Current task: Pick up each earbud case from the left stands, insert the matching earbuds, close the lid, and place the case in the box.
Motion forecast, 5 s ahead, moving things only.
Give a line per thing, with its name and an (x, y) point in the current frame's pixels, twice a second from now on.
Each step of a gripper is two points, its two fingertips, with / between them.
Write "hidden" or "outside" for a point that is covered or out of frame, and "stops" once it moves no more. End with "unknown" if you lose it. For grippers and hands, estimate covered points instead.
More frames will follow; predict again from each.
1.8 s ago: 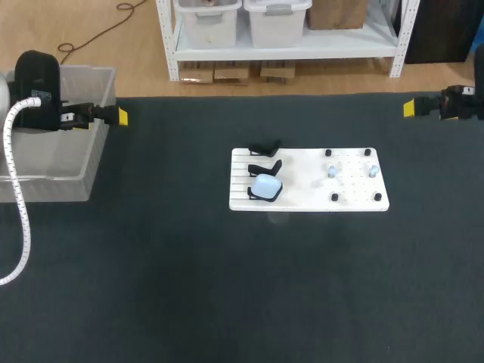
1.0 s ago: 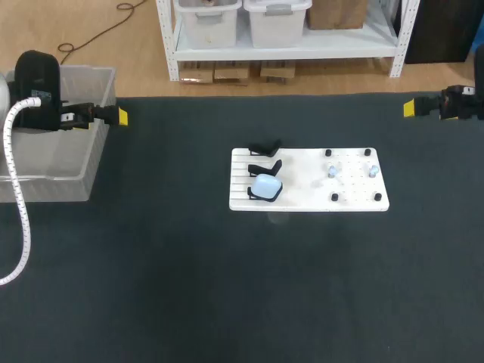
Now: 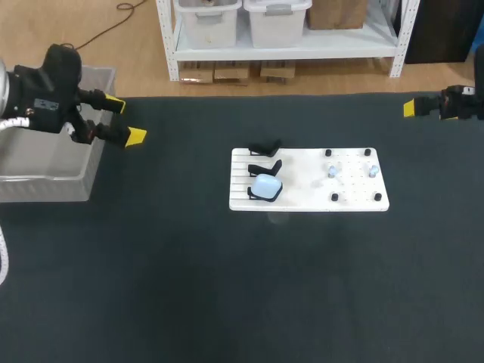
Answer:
left gripper: (145, 135)/(123, 107) (150, 141)/(149, 106) (167, 159)/(174, 126) (187, 172)/(194, 140) (207, 183)/(213, 152) (225, 192)/(229, 162) (233, 193)/(235, 169) (243, 195)/(244, 175) (250, 196)/(252, 177) (255, 196)/(256, 177) (260, 197)/(259, 177)

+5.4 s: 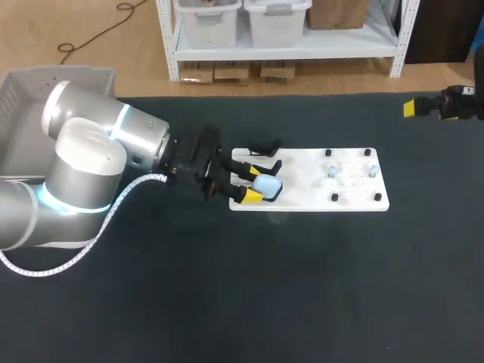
light blue earbud case: (266, 186) (267, 186) (267, 186) (265, 181) (257, 144) (251, 143) (256, 145) (261, 147) (266, 149) stops
left gripper: (263, 197)/(262, 178) (264, 195)/(262, 178) (265, 194)/(262, 178) (265, 188)/(261, 173) (258, 154)/(253, 137) (252, 153)/(246, 135) (257, 155)/(251, 137) (261, 156)/(256, 139) (266, 158)/(261, 141) stops
right gripper: (404, 110)/(443, 114) (404, 110)/(443, 114) (404, 110)/(443, 114) (404, 110)/(443, 114) (404, 110)/(443, 114) (404, 110)/(443, 114) (381, 124)/(420, 123) (358, 137)/(398, 132) (336, 150)/(375, 141) (308, 163)/(348, 150) (292, 163)/(332, 149)

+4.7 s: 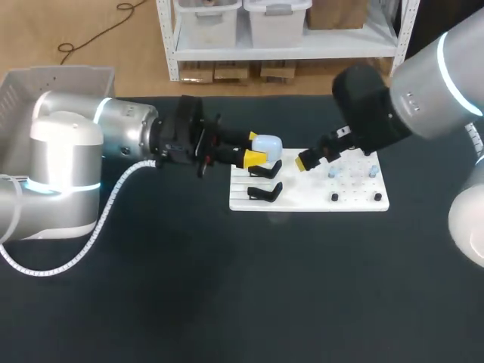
right gripper: (298, 166)/(338, 151) (288, 162)/(328, 148) (277, 157)/(317, 144) (270, 156)/(311, 142) (269, 155)/(309, 141) (280, 147)/(320, 133) (295, 138)/(334, 124) (347, 167)/(396, 143) (362, 178)/(402, 160) stops

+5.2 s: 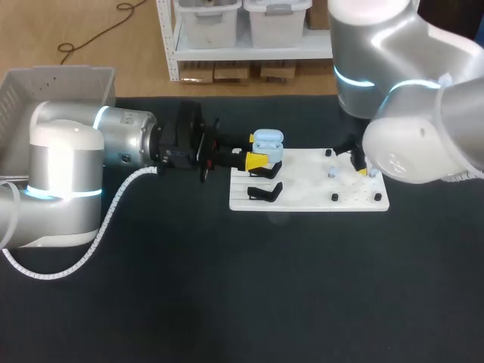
light blue earbud: (374, 171) (374, 171) (374, 171) (373, 167) (371, 159) (349, 154) (330, 150) (293, 147) (290, 143) (287, 141) (282, 146)
right gripper: (365, 175)/(399, 162) (369, 177)/(392, 167) (370, 178)/(387, 170) (369, 174)/(382, 168) (366, 167)/(379, 163) (343, 162)/(356, 158) (324, 158)/(337, 154) (287, 153)/(300, 152) (284, 148)/(298, 148) (281, 145)/(295, 146) (276, 149)/(289, 151)

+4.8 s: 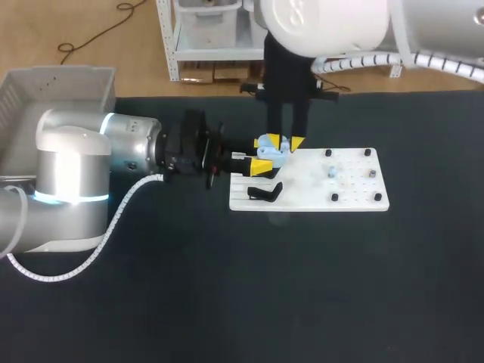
light blue earbud: (284, 146) (279, 145) (279, 145) (278, 145) (279, 145) (281, 145) (280, 142) (279, 138) (279, 138) stops
right gripper: (278, 150)/(292, 152) (272, 149)/(285, 150) (272, 149)/(285, 151) (272, 149)/(285, 151) (273, 149)/(285, 151) (274, 148)/(287, 151) (274, 144)/(287, 147) (272, 138)/(285, 143) (273, 139)/(285, 144) (274, 142)/(286, 147) (273, 143)/(285, 149)

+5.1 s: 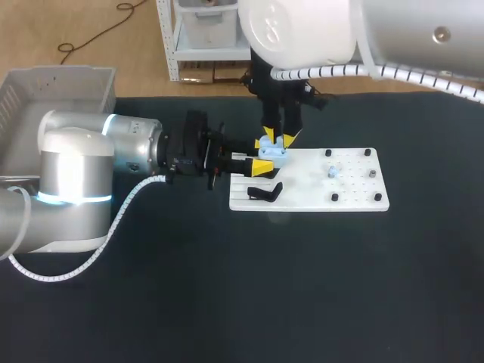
right gripper: (273, 144)/(285, 149) (272, 146)/(284, 151) (270, 147)/(282, 152) (263, 146)/(286, 153) (256, 144)/(289, 154) (272, 145)/(306, 155) (302, 148)/(333, 157) (333, 150)/(359, 158) (334, 161)/(358, 169) (325, 168)/(348, 176) (323, 171)/(345, 178)

